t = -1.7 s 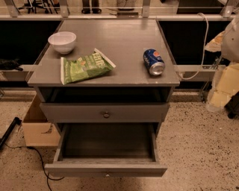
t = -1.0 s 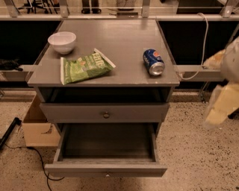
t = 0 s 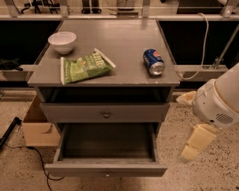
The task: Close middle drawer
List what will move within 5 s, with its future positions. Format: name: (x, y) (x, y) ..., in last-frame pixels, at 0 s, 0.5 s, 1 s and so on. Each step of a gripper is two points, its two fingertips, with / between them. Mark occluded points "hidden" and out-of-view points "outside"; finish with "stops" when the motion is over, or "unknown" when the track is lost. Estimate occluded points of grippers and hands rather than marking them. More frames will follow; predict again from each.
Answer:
robot gripper: (177, 100)/(183, 161) (178, 101)/(183, 163) (179, 103)/(180, 168) (181, 106)/(177, 174) (182, 109)/(173, 181) (181, 113)/(170, 181) (179, 118)/(167, 181) (177, 123)/(164, 179) (174, 129)/(162, 170) (168, 142)/(165, 156) (162, 151)/(161, 156)

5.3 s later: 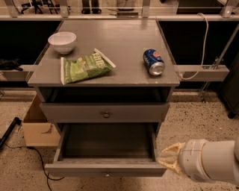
robot gripper: (158, 156)/(157, 160) (155, 158)/(154, 162) (146, 166)/(145, 169) (141, 168)/(140, 171) (138, 168)/(137, 170) (138, 167)/(137, 169) (139, 166)/(139, 168) (142, 167)/(142, 170) (143, 171)/(142, 173) (142, 175)/(142, 178) (142, 180)/(141, 182)

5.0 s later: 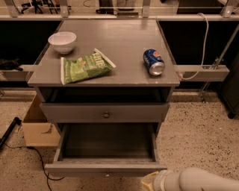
grey drawer with round knob: (107, 150) (107, 150) (107, 150) (107, 150) (107, 150) (107, 150) (107, 150) (107, 150) (107, 150) (107, 147) (108, 145)
robot gripper: (142, 180)/(141, 182) (135, 178)/(135, 180) (135, 178)/(134, 180) (136, 179)/(136, 181) (140, 179)/(140, 182) (135, 182)/(135, 184) (125, 188)/(125, 190) (125, 188)/(125, 190) (125, 188)/(125, 190) (129, 179)/(122, 190) (134, 169)/(119, 190)

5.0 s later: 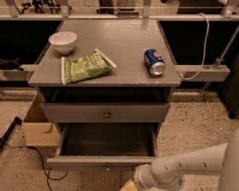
grey drawer with round knob: (108, 145) (108, 140) (108, 135) (108, 135) (108, 135) (108, 135) (108, 135) (108, 135) (108, 135) (108, 133) (108, 128)
robot gripper: (134, 169)/(119, 190) (139, 164)/(119, 190) (137, 161)/(119, 187) (131, 166)/(121, 181) (123, 171)/(123, 173) (122, 166)/(122, 168) (121, 160)/(121, 162) (129, 159)/(129, 160) (128, 159)/(128, 160) (128, 156)/(128, 158) (129, 150)/(124, 158)

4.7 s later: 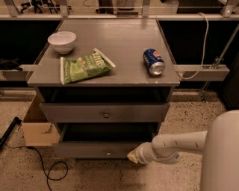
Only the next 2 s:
grey drawer with round knob: (108, 132) (108, 126) (109, 120) stops
robot gripper: (127, 155)/(127, 157) (131, 147)/(123, 158) (134, 139)/(118, 160) (130, 143)/(121, 155) (125, 148)/(125, 150)

